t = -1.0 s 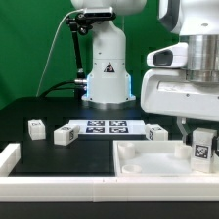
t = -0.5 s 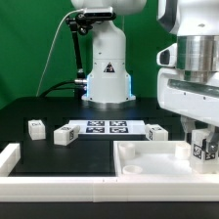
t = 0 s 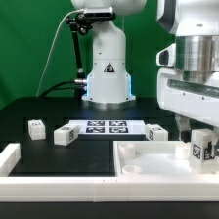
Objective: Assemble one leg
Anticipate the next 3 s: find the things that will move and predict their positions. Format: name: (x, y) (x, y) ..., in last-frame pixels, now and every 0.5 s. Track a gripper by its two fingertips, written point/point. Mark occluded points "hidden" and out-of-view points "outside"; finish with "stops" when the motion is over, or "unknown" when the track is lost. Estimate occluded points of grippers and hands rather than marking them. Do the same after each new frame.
white table leg with tags: (204, 151) (204, 151) (204, 151) (203, 151) (202, 151) (195, 151) (186, 150)
white square tabletop: (164, 161) (164, 161) (164, 161) (163, 161) (162, 161) (157, 160) (151, 158)
gripper: (193, 144)/(208, 151) (187, 144)/outside (189, 146)/outside (189, 149)/outside (194, 149)/(215, 147) (192, 148)/(211, 149) (185, 146)/(203, 149)

